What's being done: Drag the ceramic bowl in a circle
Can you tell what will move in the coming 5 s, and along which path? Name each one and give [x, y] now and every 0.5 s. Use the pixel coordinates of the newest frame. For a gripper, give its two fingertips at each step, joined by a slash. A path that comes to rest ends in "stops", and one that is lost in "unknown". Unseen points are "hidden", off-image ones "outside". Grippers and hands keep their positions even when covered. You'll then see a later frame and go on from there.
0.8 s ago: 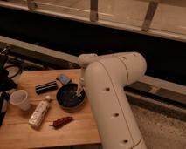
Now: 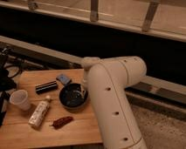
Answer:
robot's right gripper: [84, 99]/[86, 99] [79, 97]/[80, 97] [82, 94]/[83, 94] [87, 94]/[88, 94] [93, 89]/[94, 89] [96, 86]/[97, 86] [92, 90]/[93, 91] [88, 94]/[90, 94] [86, 96]/[87, 96] [80, 94]/[89, 95] [83, 92]/[90, 93]

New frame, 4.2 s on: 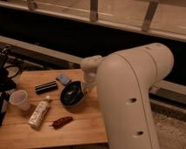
black ceramic bowl: [72, 94] [73, 94] [73, 94] [74, 93] [74, 93] [75, 93] [75, 93] [75, 91] [80, 84] [89, 82] [95, 81]
robot's right gripper: [84, 95]/[87, 95] [80, 93]/[92, 95] [88, 88]/[91, 89] [95, 83]/[96, 84] [100, 84]/[101, 85] [91, 88]/[92, 88] [87, 92]/[88, 92] [86, 93]/[87, 93] [92, 83]/[93, 83] [100, 78]/[101, 79] [107, 83]/[108, 84]

